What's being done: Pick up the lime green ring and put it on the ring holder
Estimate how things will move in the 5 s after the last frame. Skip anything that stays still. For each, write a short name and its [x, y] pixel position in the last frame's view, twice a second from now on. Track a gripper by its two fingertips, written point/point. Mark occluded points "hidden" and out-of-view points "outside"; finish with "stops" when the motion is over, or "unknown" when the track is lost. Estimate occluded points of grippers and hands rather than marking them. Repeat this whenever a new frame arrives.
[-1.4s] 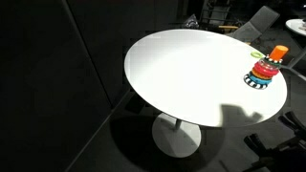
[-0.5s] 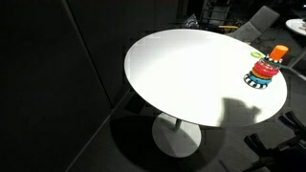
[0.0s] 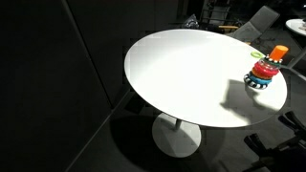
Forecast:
gripper: outside outside outside outside/[289, 8] [296, 20]/[274, 21] [290, 23]/[269, 24] [290, 23]/[269, 24] [290, 24]/[269, 24] [286, 26]/[265, 26] [280, 35]/[261, 34] [277, 42]/[258, 42]

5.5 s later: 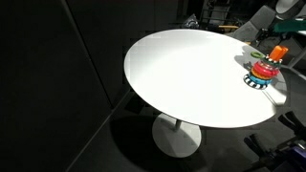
gripper: [276, 46]/[258, 46] [275, 45]/[257, 45] [273, 49]/[256, 49] [273, 51]/[256, 51] [275, 52]/[258, 51] [276, 53]/[259, 53] [276, 54]/[259, 54] [276, 55]/[259, 55] stops

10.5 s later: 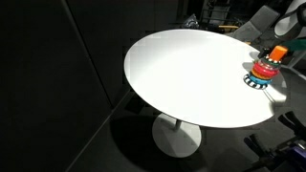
gripper: [279, 63]/[261, 64] [282, 63]/[265, 64] [280, 63]/[263, 64] [275, 63]/[258, 64] [275, 62]/[258, 62] [273, 62]/[256, 62] [272, 62]/[255, 62] stops

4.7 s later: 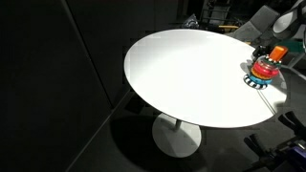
gripper: [270, 62]/[254, 62] [270, 63]/[254, 62] [271, 62]/[255, 61] [274, 59]/[257, 58] [274, 60]/[257, 59] [272, 62]/[255, 61] [270, 63]/[254, 63] [269, 64]/[253, 63] [268, 65]/[252, 64] [264, 65]/[251, 64] [265, 63]/[252, 61]

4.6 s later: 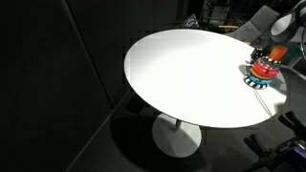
lime green ring: [259, 62] [259, 57] [264, 45] [276, 41] [284, 37] [284, 37] [282, 43] [282, 47] [276, 56] stops
gripper: [264, 65]/[252, 64] [265, 61]/[253, 59] [269, 48]/[256, 47] [283, 43]/[269, 42] [292, 39]/[279, 39] [292, 39]/[278, 40] [289, 45]/[277, 46] [289, 48]/[277, 50] [291, 50]/[277, 52] [295, 48]/[278, 51] [304, 43]/[283, 46]

